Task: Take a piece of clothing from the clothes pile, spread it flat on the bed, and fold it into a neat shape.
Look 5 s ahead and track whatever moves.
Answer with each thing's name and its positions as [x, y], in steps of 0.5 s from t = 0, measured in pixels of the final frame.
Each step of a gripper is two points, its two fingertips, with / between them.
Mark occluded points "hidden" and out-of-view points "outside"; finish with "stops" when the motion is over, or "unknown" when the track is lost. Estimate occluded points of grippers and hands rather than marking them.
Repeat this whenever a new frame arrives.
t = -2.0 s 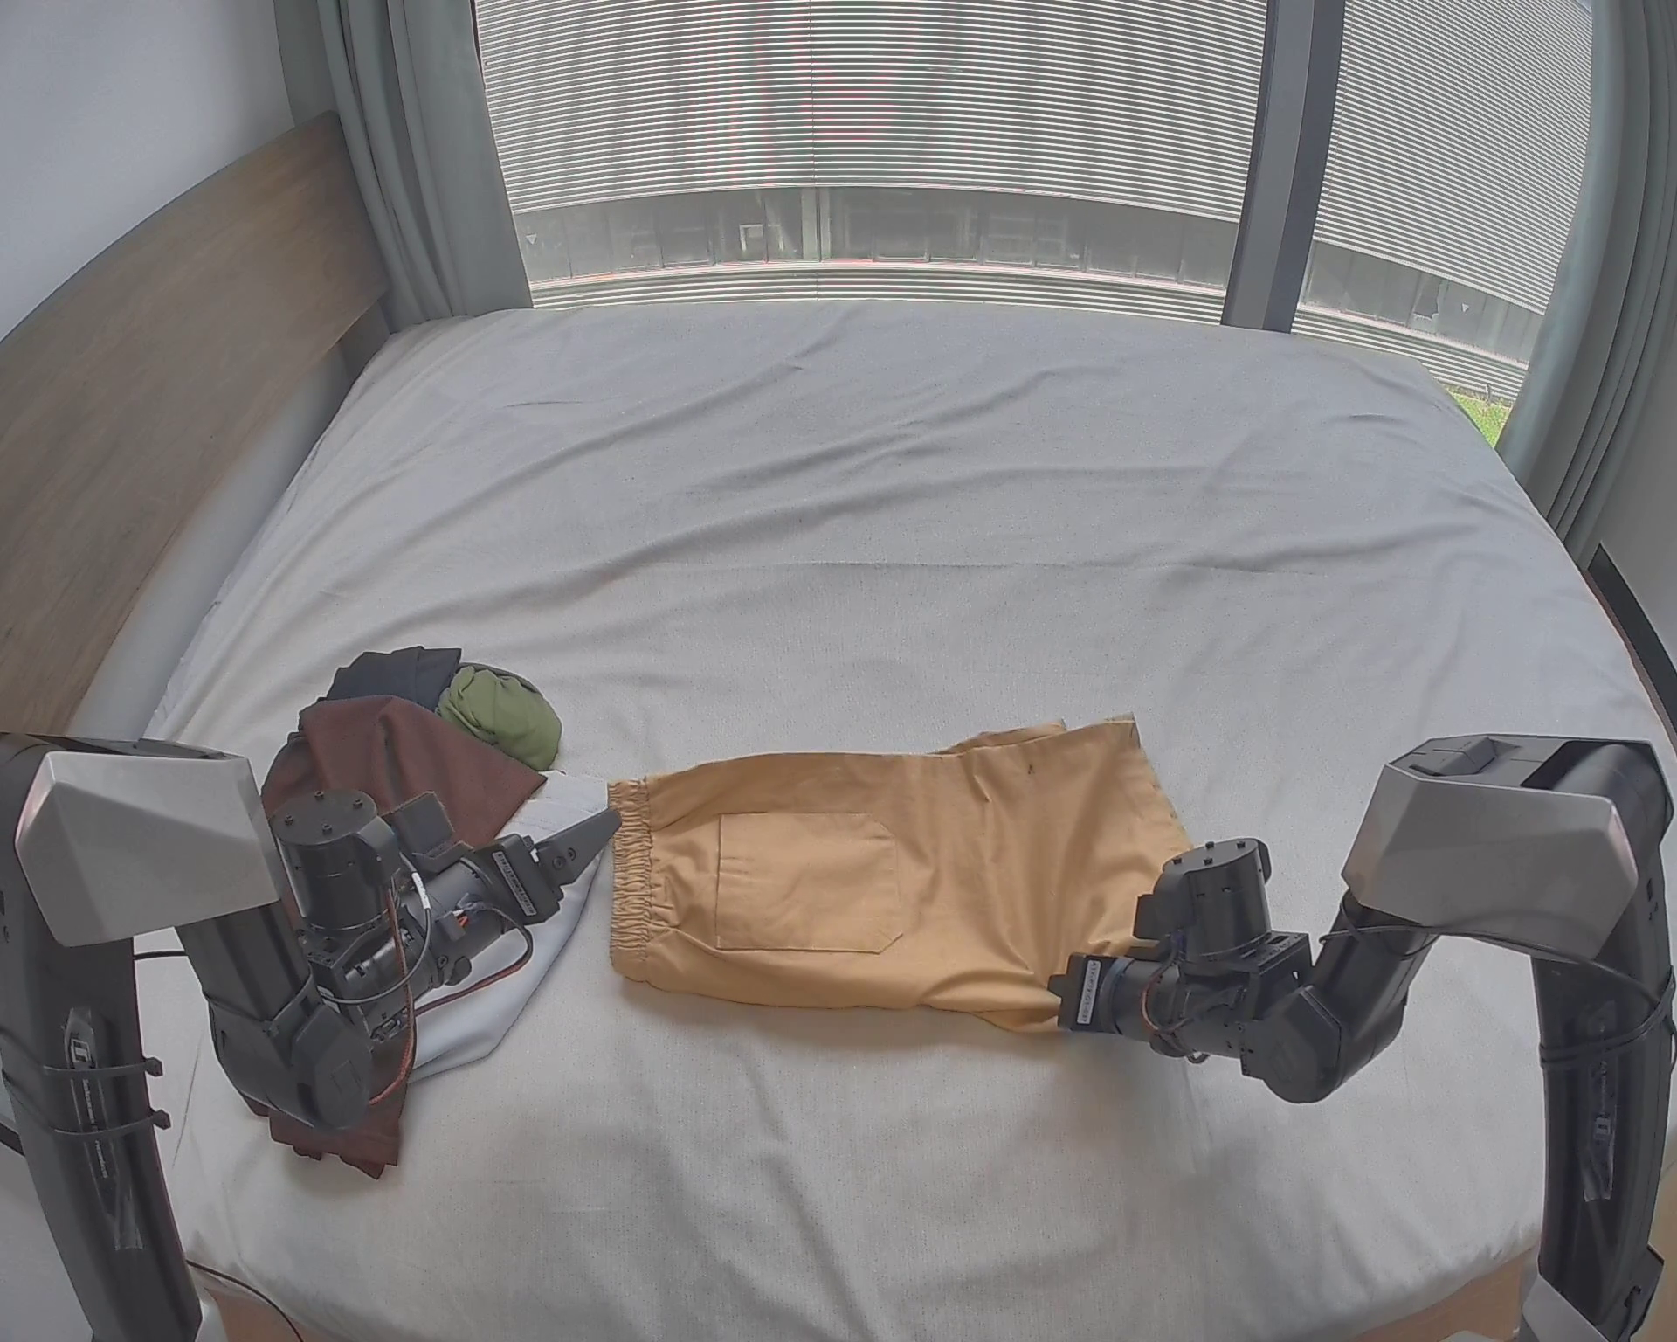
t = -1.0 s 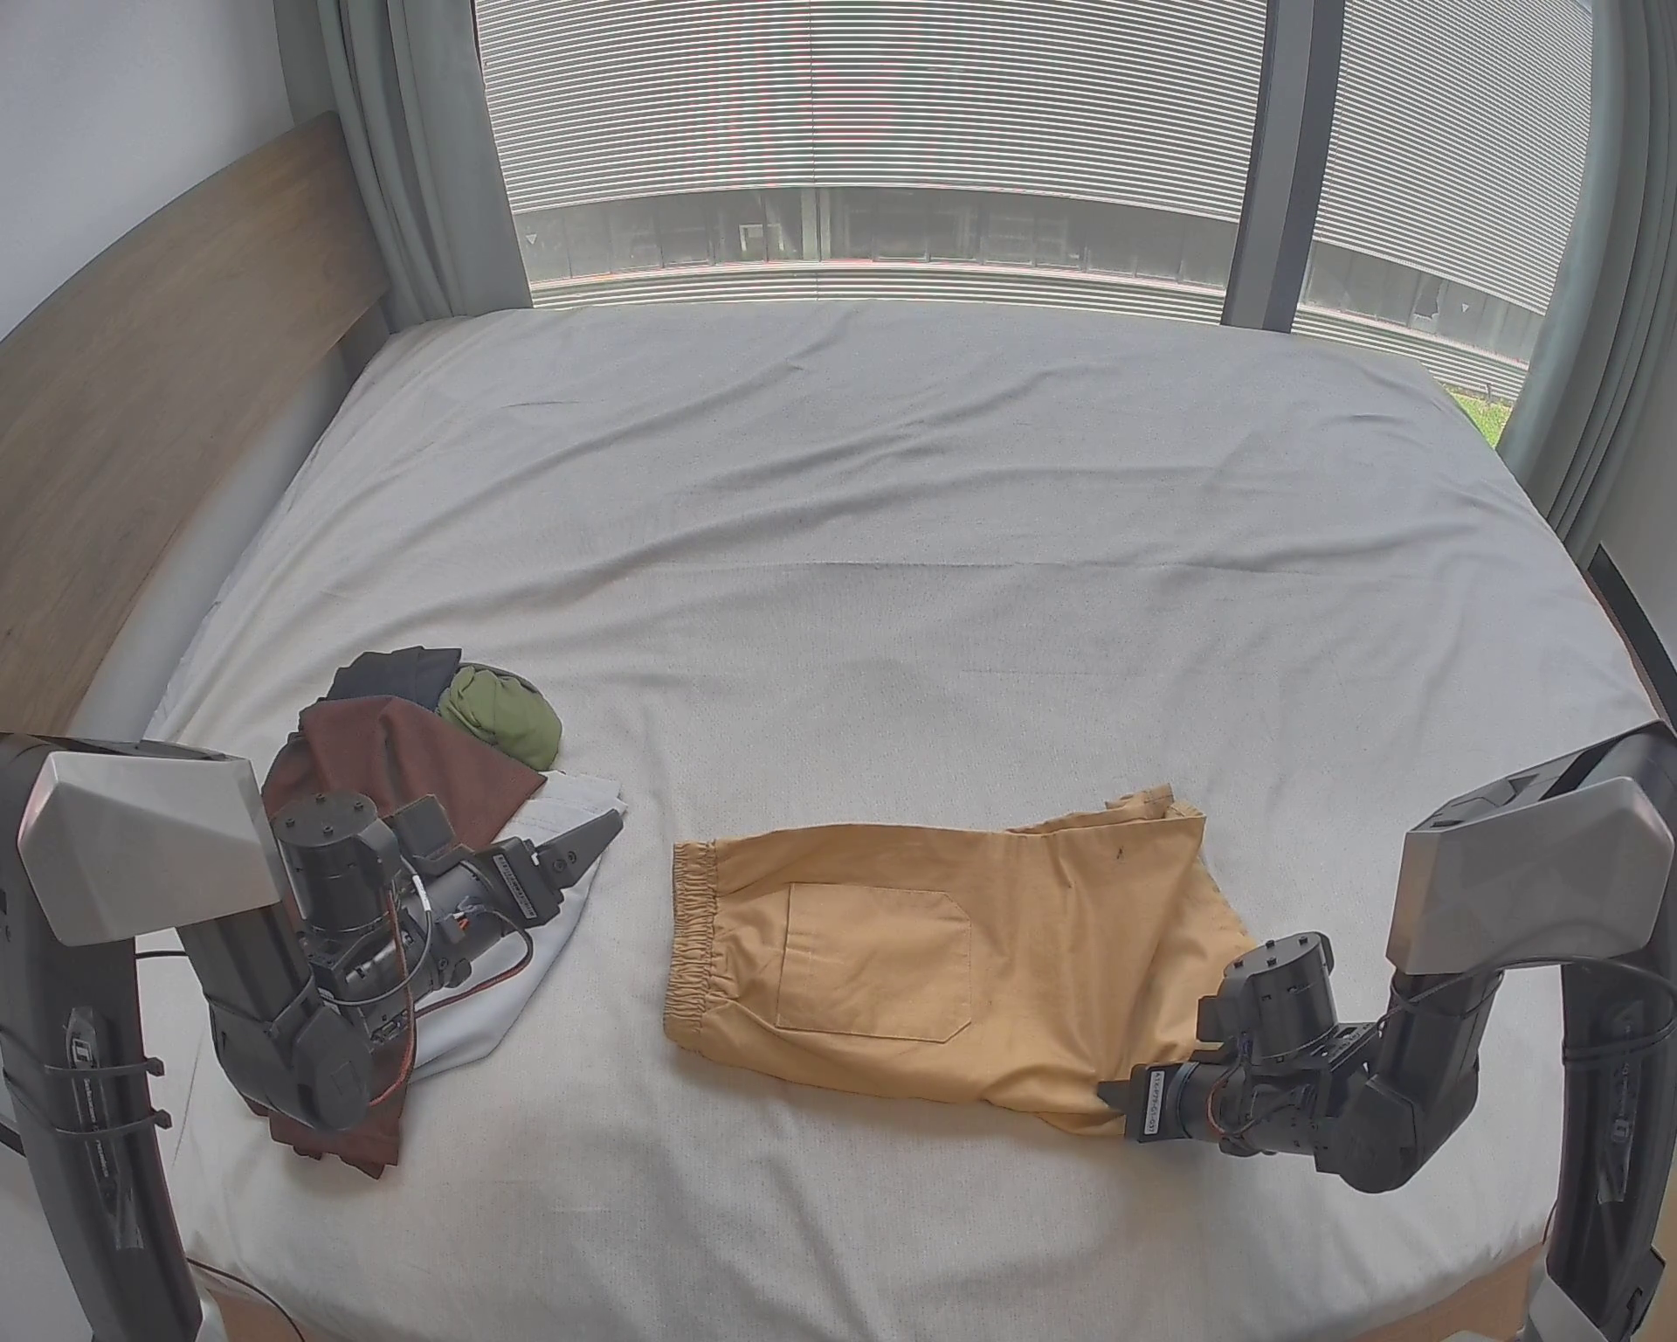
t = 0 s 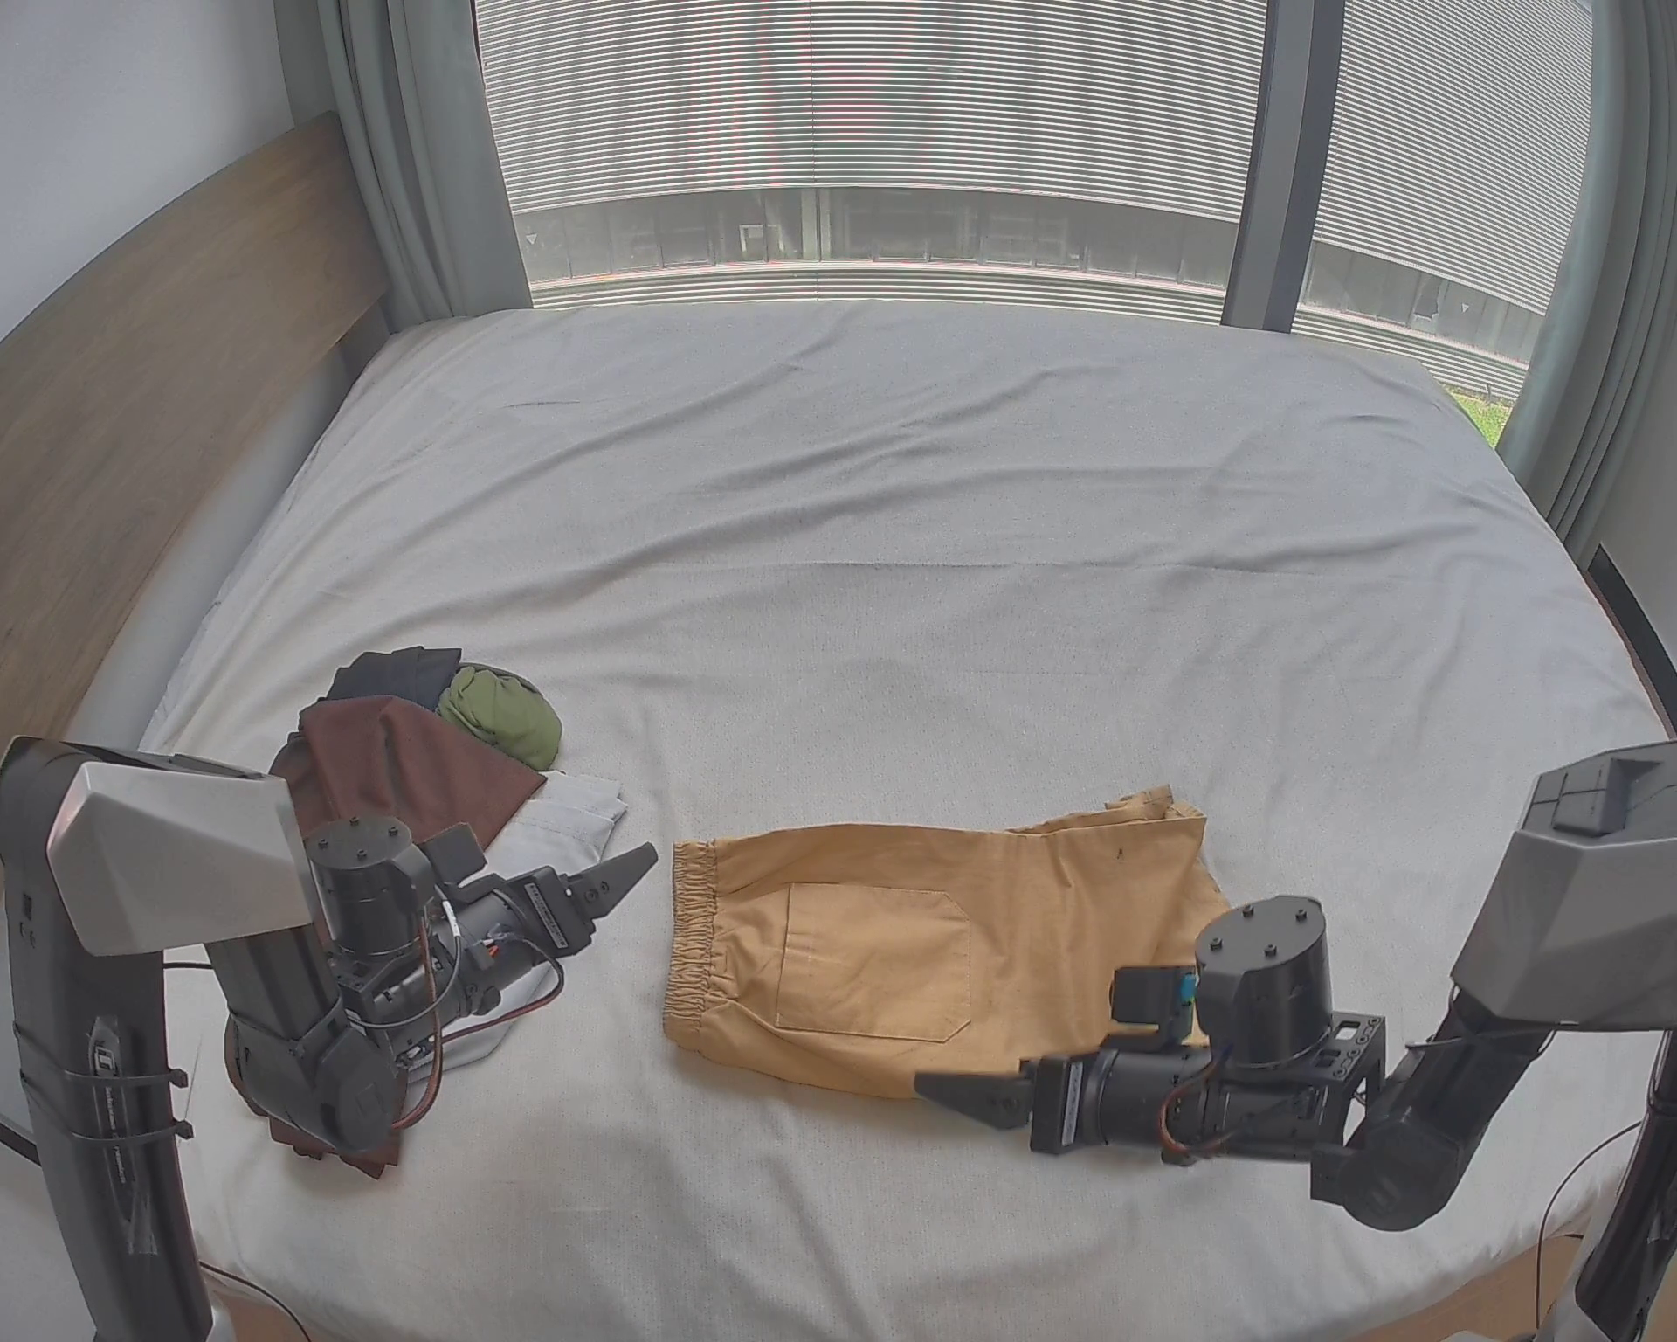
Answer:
robot's left gripper: [566, 875]/[648, 849] [624, 951]/[705, 919] [646, 1029]/[731, 986] [681, 1062]/[772, 1016] [709, 1005]/[799, 950] [688, 1034]/[784, 978] [674, 1029]/[777, 979] [682, 1006]/[784, 954] [689, 995]/[788, 939] [689, 985]/[788, 928] [709, 971]/[761, 941]
robot's right gripper: [922, 1077]/[1025, 1061] [994, 865]/[1081, 879] [1016, 862]/[1098, 878] [1015, 863]/[1097, 879] [1013, 865]/[1096, 881] [1010, 868]/[1093, 882] [1008, 861]/[1090, 876] stops

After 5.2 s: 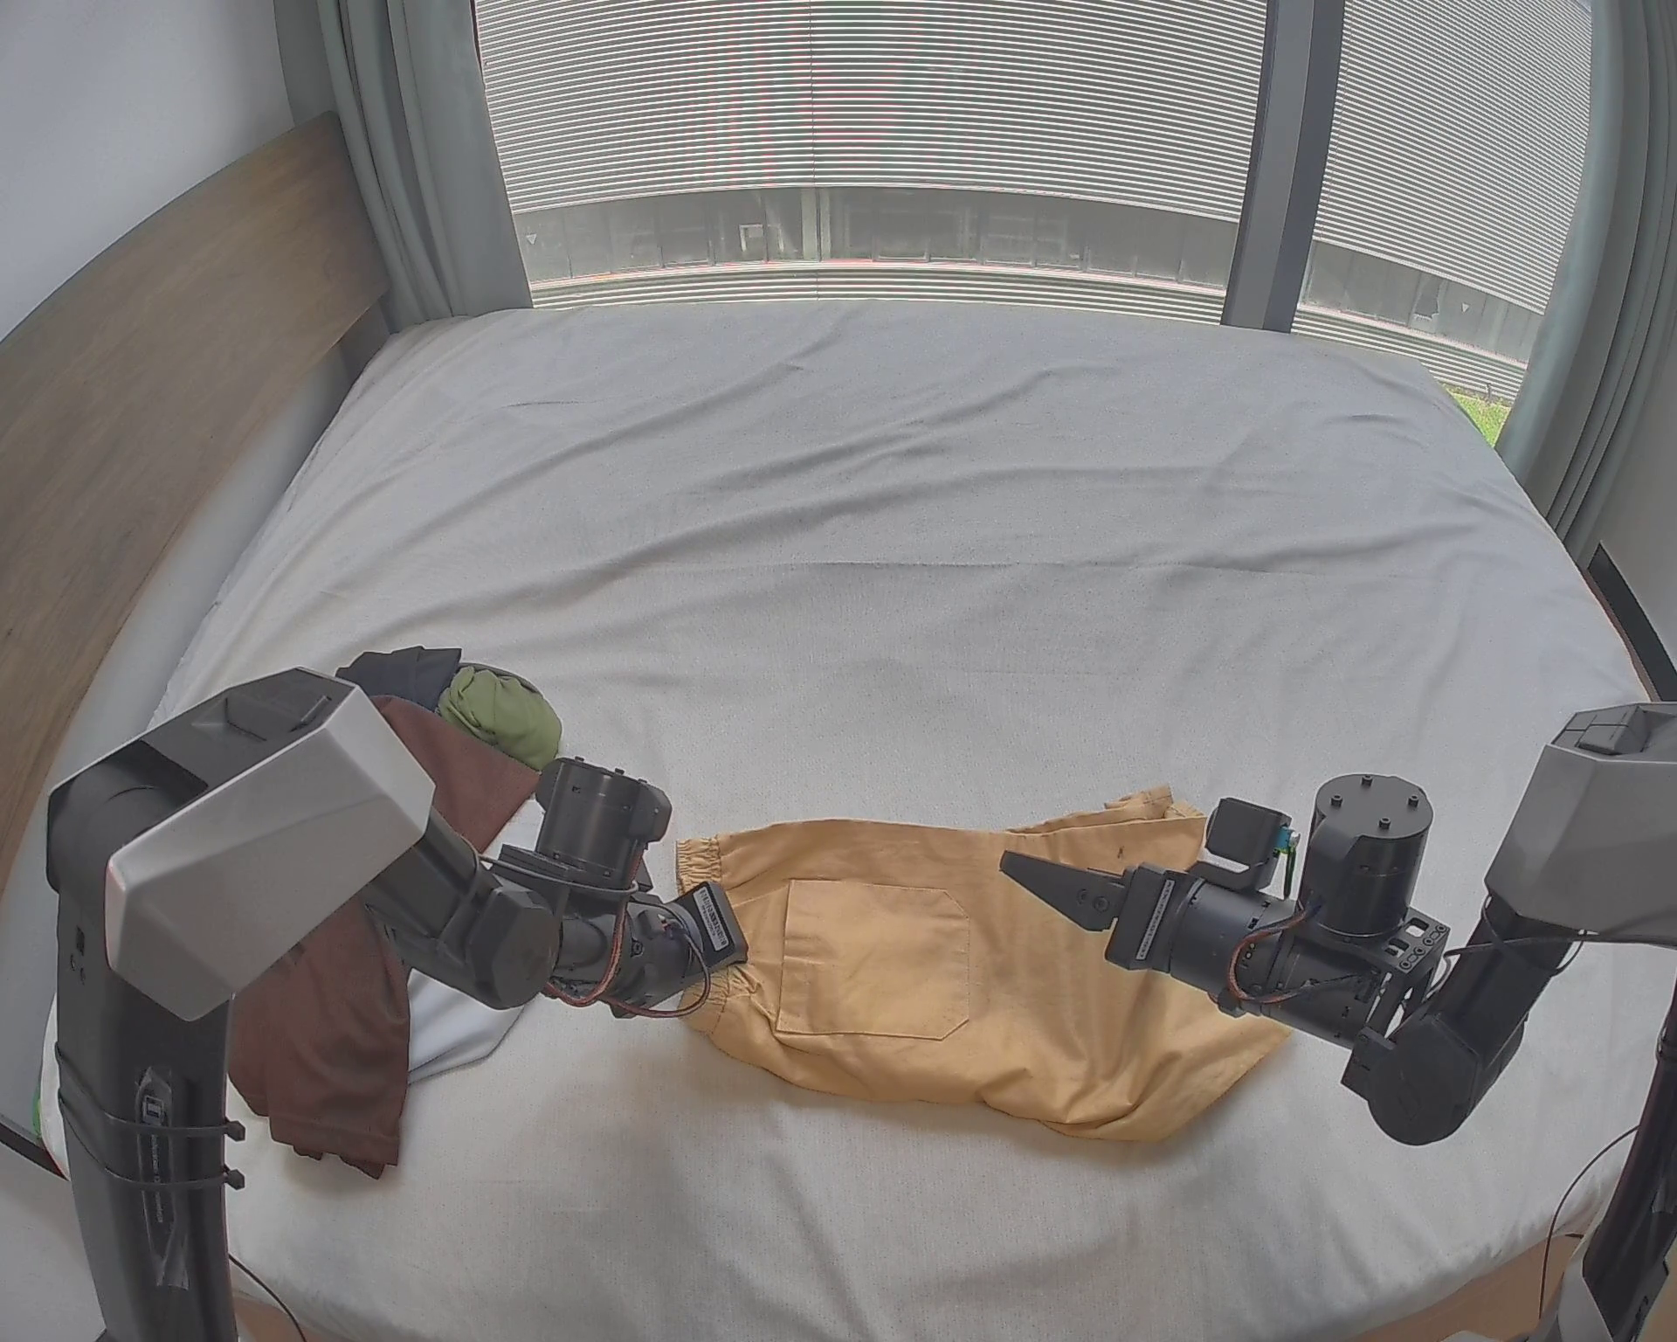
tan shorts: [983, 967] [947, 968] [910, 973] [899, 976] [899, 978] [899, 978] [901, 975] [889, 964] [877, 957] [927, 959] [982, 962]
robot's left gripper: [732, 957]/[741, 952] [653, 965]/[662, 961] [597, 961]/[607, 957] [596, 971]/[606, 967] [559, 1000]/[654, 956] [571, 993]/[664, 942] [614, 965]/[623, 960] [592, 911]/[602, 906] [580, 887]/[590, 882] [722, 850]/[733, 845] [866, 844]/[877, 838]
robot's right gripper: [1010, 852]/[1091, 866] [1010, 854]/[1091, 868] [1009, 854]/[1091, 868] [1007, 859]/[1089, 872] [1006, 862]/[1088, 875] [1004, 860]/[1085, 873] [1006, 860]/[1087, 873] [1010, 857]/[1091, 871] [1012, 851]/[1092, 866] [1072, 801]/[1149, 821] [1126, 751]/[1198, 779]

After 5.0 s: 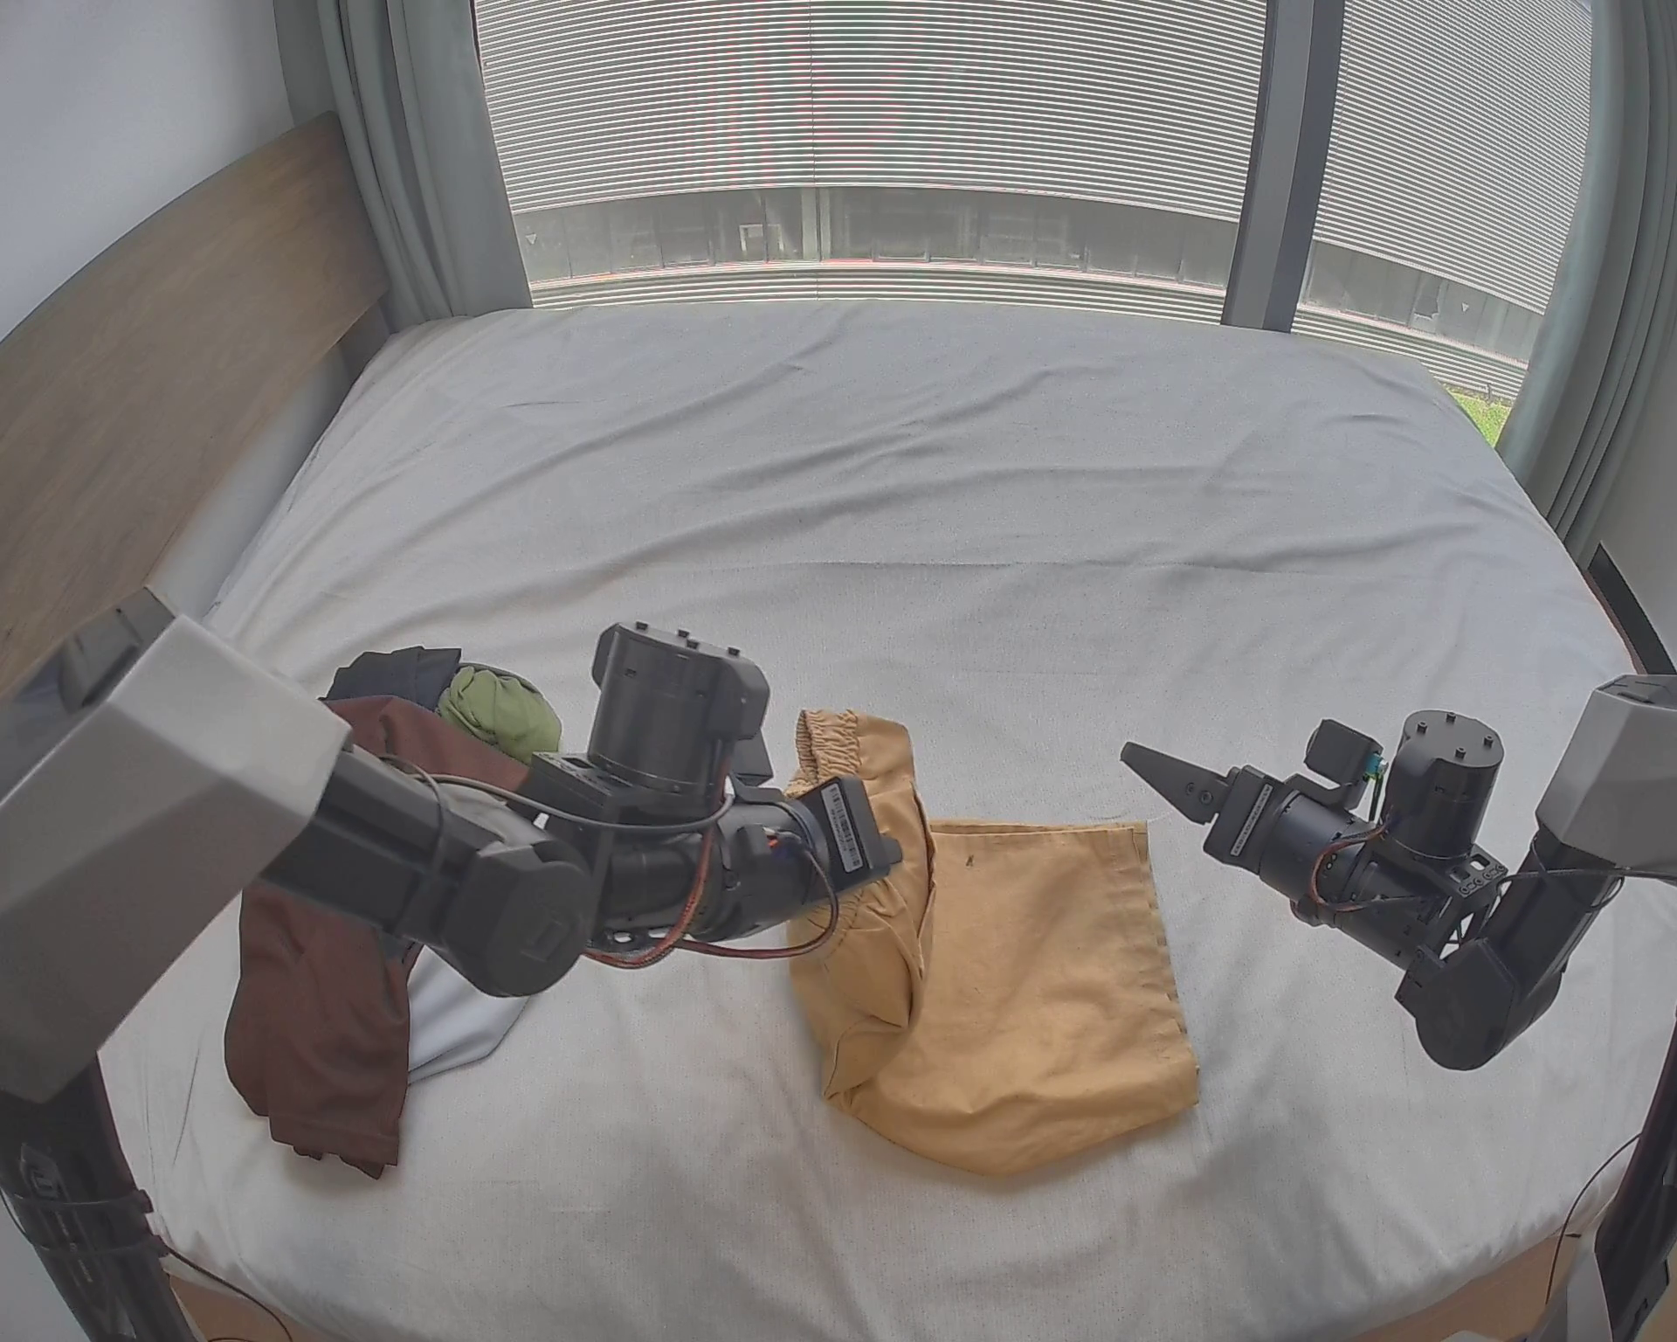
tan shorts: [985, 962] [1006, 975] [1012, 982] stops
robot's left gripper: [880, 853]/[892, 847] [984, 899]/[996, 894] [1024, 931]/[1036, 926] [1027, 941]/[1039, 936] [1012, 951]/[1061, 933] [951, 961]/[1074, 918] [759, 894]/[878, 852] [580, 897]/[676, 870] [546, 926]/[644, 923] [550, 942]/[648, 943] [551, 949]/[649, 950]
robot's right gripper: [1131, 745]/[1202, 774] [1154, 716]/[1223, 749] [1164, 706]/[1232, 740] [1164, 706]/[1233, 740] [1166, 704]/[1233, 738] [1164, 710]/[1233, 745] [1146, 772]/[1218, 803] [1138, 898]/[1221, 915] [1169, 968]/[1254, 980] [1140, 1033]/[1226, 1046] [1083, 1038]/[1168, 1065]

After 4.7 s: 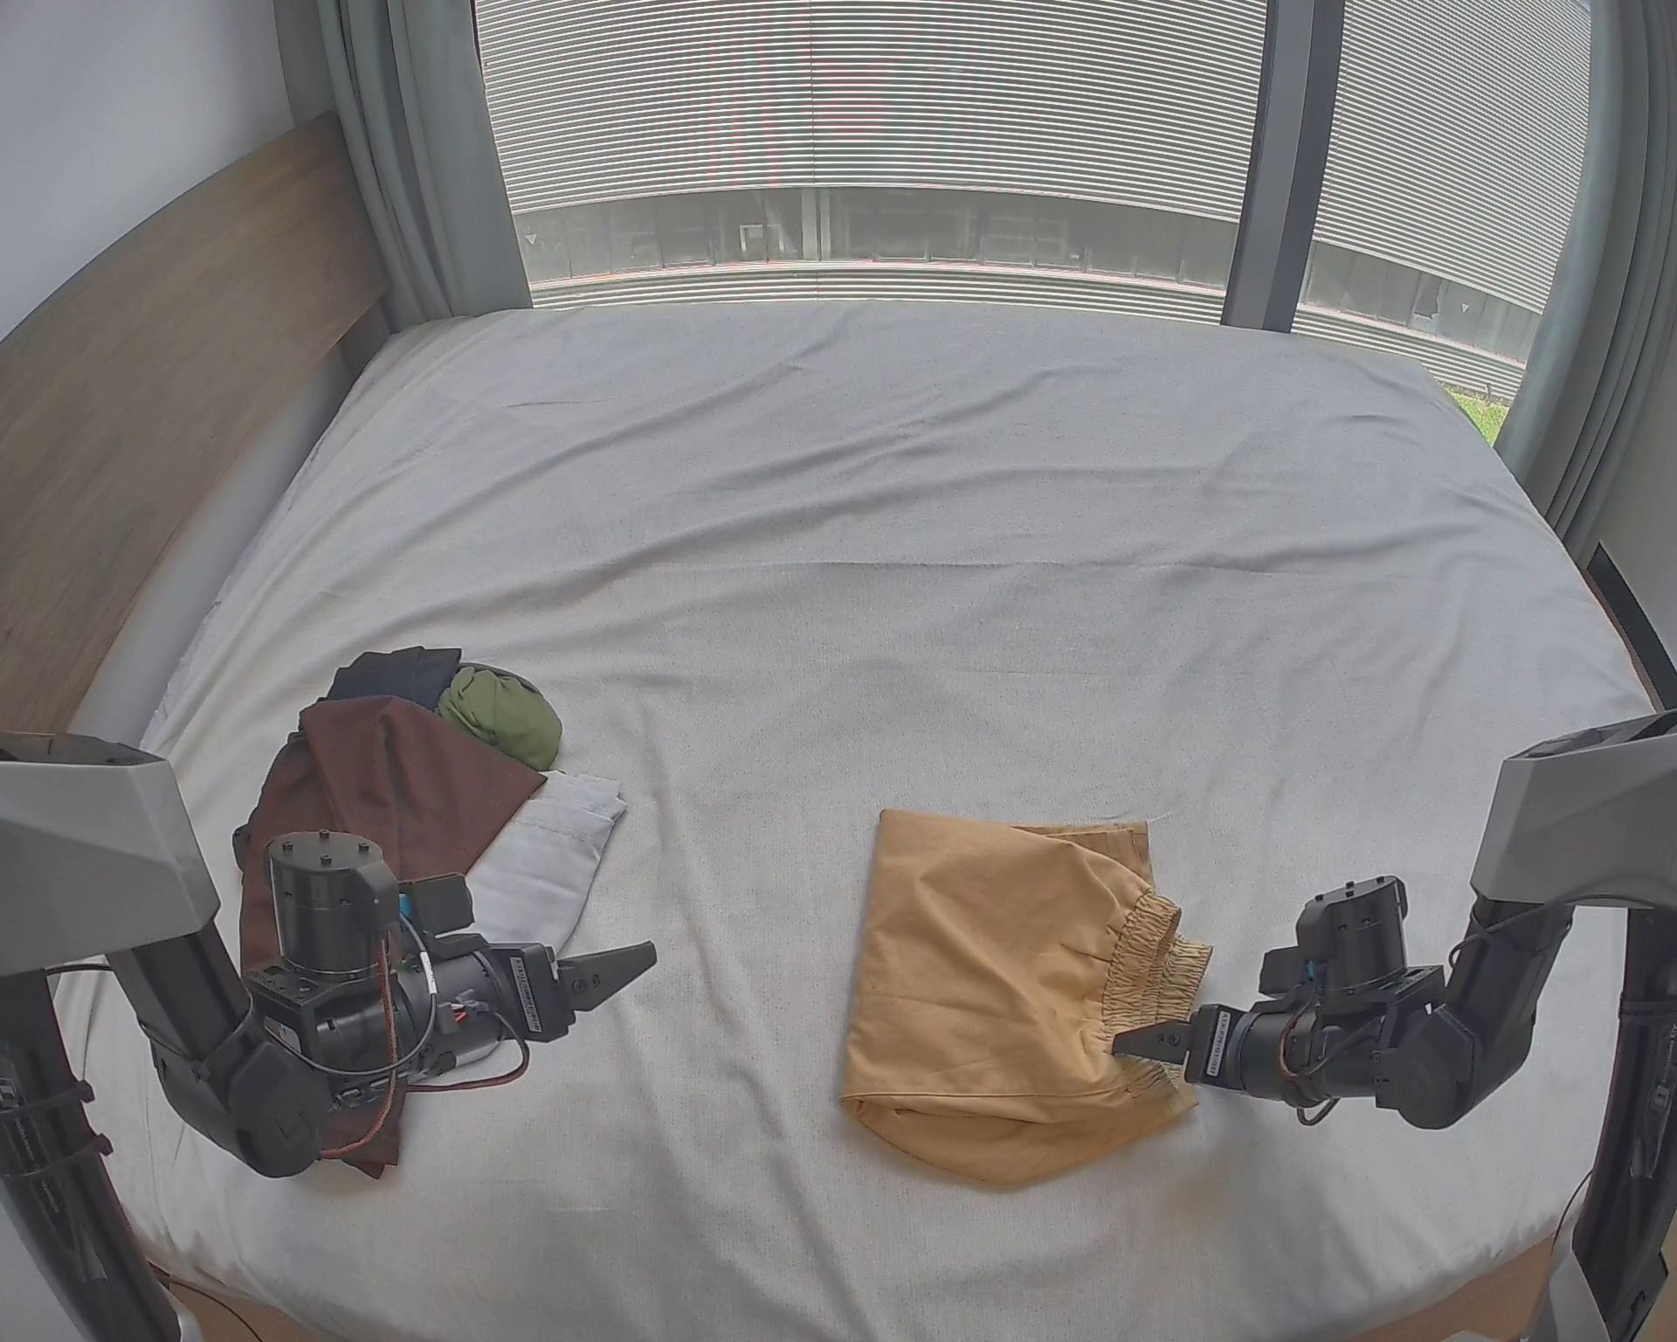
tan shorts: [1017, 993] [1014, 993] [1012, 993] [1004, 986] [994, 955] [982, 907] [964, 839] [926, 760] [900, 709] [887, 710] [876, 723]
robot's right gripper: [1120, 1035]/[1205, 1056] [1073, 1043]/[1158, 1070] [1069, 1042]/[1153, 1069] [1100, 1047]/[1119, 1053] [1064, 965]/[1081, 972] [1062, 861]/[1077, 869] [1040, 744]/[1054, 754] [998, 658]/[1012, 670] [964, 606]/[977, 618] [957, 593]/[969, 605] [932, 572]/[944, 583]

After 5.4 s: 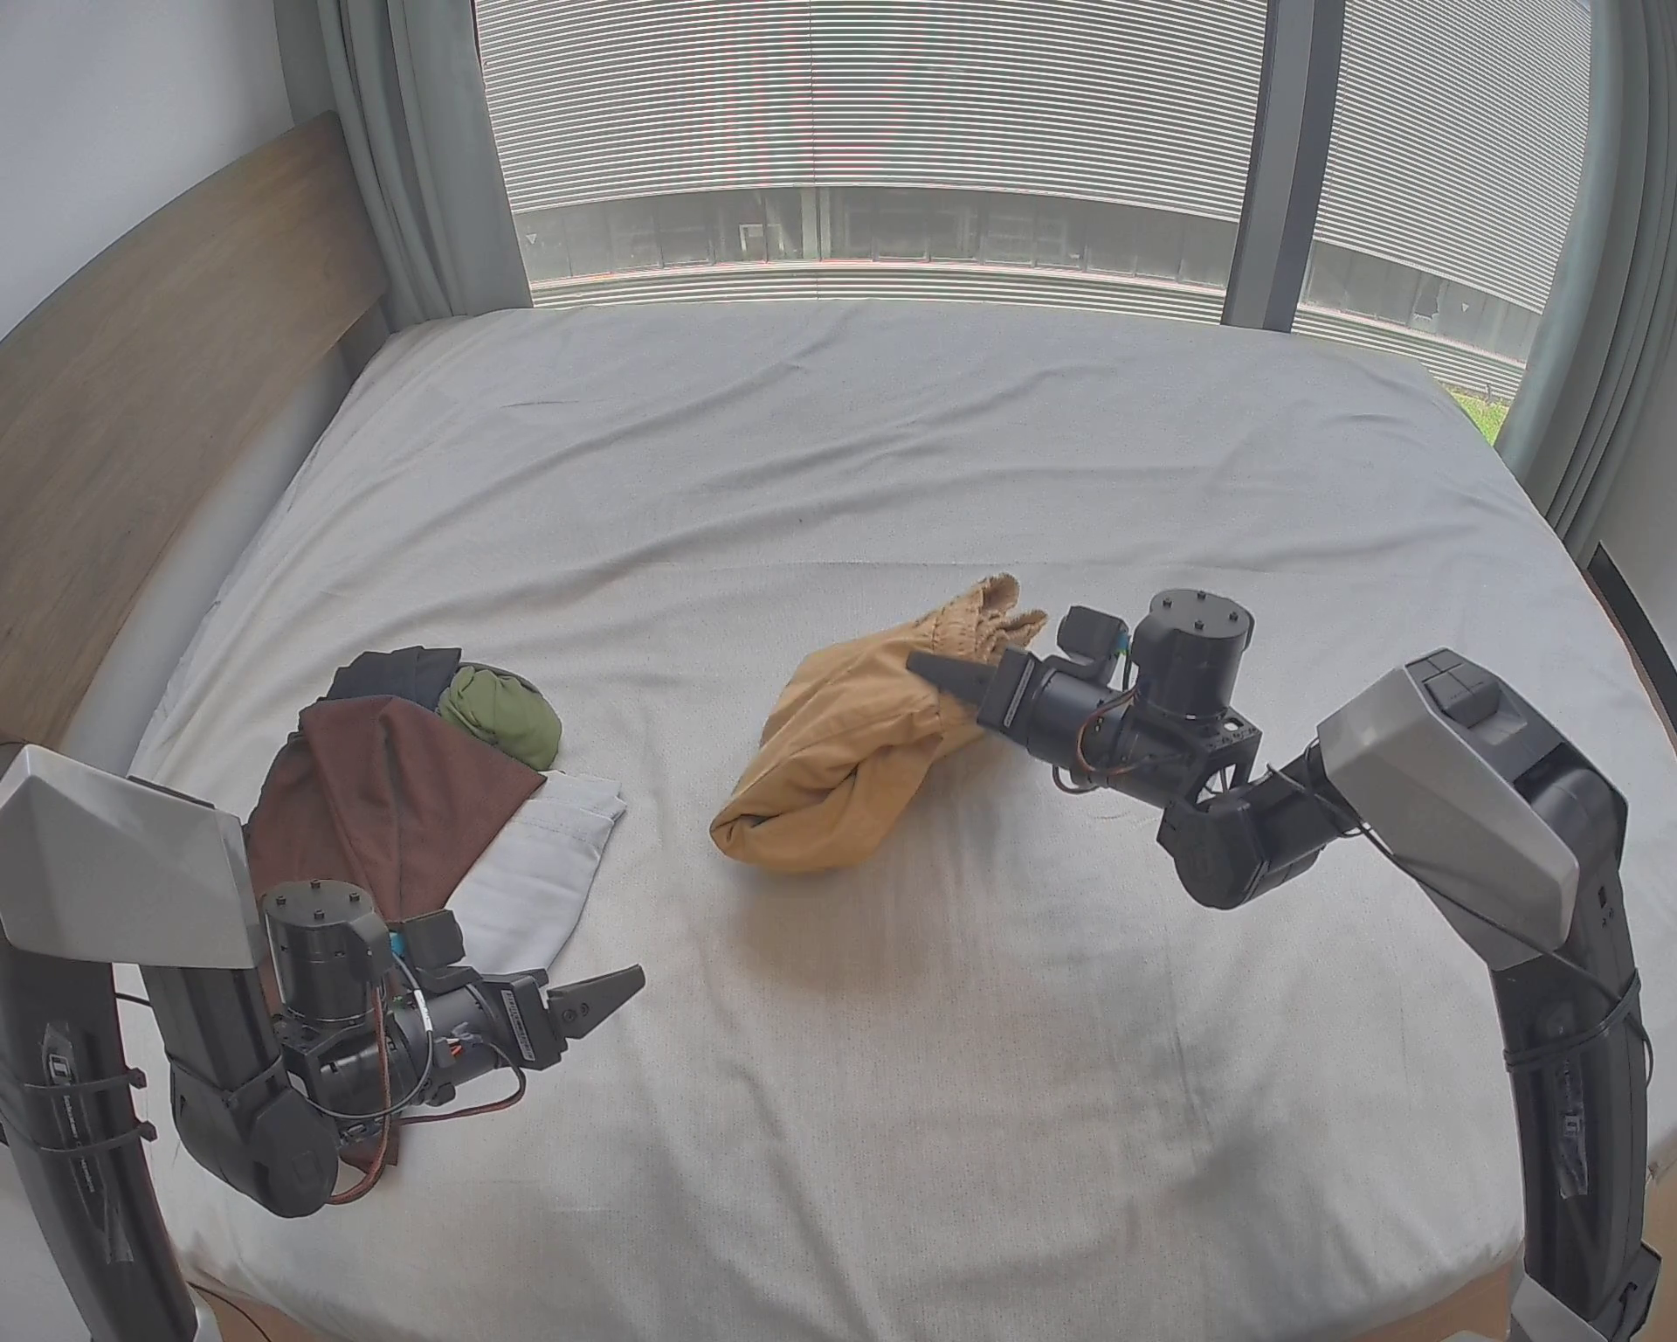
tan shorts: [867, 734] [886, 789] [896, 799] stops
robot's left gripper: [545, 972]/[638, 973] [548, 976]/[640, 979] [547, 974]/[638, 976] [548, 969]/[639, 970] [546, 966]/[637, 966] [541, 941]/[629, 935] [501, 836]/[585, 831] [358, 837]/[422, 850] [216, 1042]/[256, 1129] [151, 1136]/[253, 1242] [68, 1115]/[180, 1176]
robot's right gripper: [916, 651]/[929, 659] [973, 777]/[986, 783] [980, 786]/[1022, 805] [1071, 697]/[1127, 732] [953, 754]/[1018, 779] [948, 797]/[1015, 818] [1038, 637]/[1111, 654] [1405, 589]/[1435, 589] [1633, 977]/[1648, 880] [1585, 1113]/[1660, 1049] [1605, 1096]/outside

